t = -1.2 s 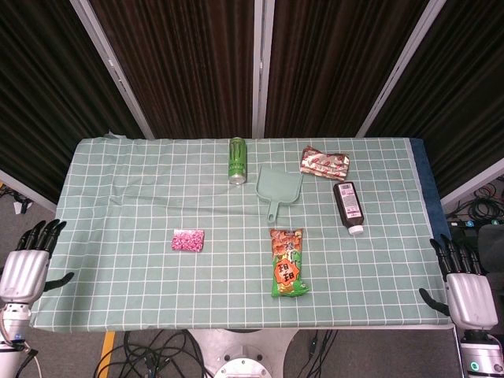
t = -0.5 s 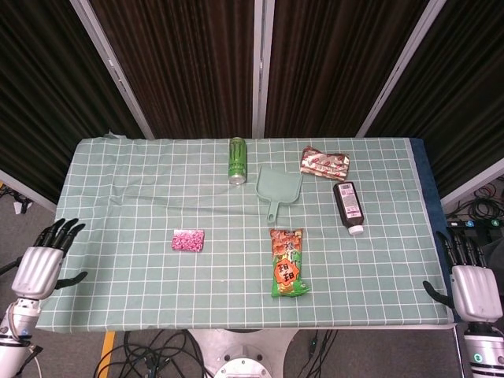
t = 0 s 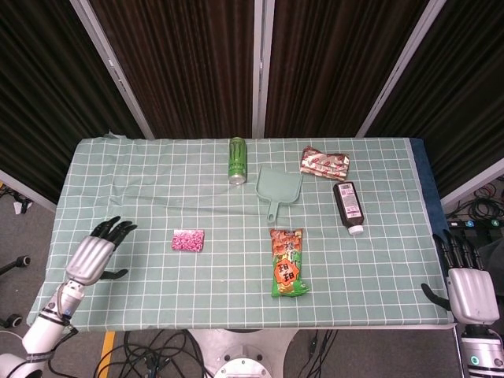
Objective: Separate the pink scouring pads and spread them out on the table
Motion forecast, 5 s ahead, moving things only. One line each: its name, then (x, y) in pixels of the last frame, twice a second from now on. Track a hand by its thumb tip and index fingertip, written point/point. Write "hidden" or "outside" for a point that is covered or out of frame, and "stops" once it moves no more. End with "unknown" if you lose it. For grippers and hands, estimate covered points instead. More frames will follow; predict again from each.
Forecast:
pink scouring pad: (187, 240) (187, 240) (187, 240) (187, 240) (187, 240) (187, 240) (187, 240) (187, 239) (182, 235) (161, 221) (152, 215)
left robot hand: (128, 271)/(136, 226) (150, 263)/(162, 223) (168, 259)/(180, 220) (180, 258)/(191, 220) (186, 256)/(195, 222) (188, 253)/(196, 223) (189, 251)/(196, 223) (189, 251)/(195, 224) (184, 247)/(189, 222) (163, 233)/(166, 205) (163, 235)/(167, 197)

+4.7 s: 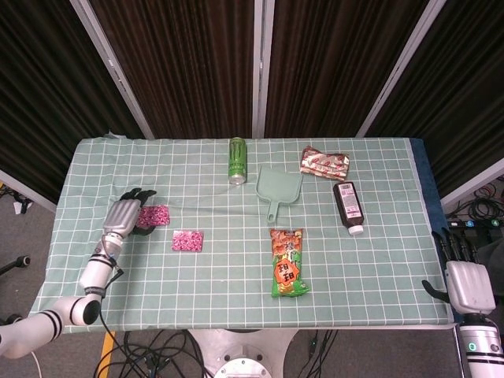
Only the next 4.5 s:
pink scouring pad: (187, 241) (187, 241) (187, 241) (187, 241) (187, 241) (187, 241) (186, 240) (186, 231) (203, 214) (208, 210)
left robot hand: (154, 227)/(156, 192) (169, 240)/(174, 201) (187, 257)/(196, 220) (188, 256)/(196, 221) (189, 253)/(197, 221) (191, 251)/(197, 222) (189, 251)/(195, 223) (190, 241)/(196, 214) (198, 229)/(202, 186) (179, 226)/(181, 177)
right robot hand: (422, 281)/(432, 232) (424, 281)/(436, 232) (428, 283)/(438, 234) stops

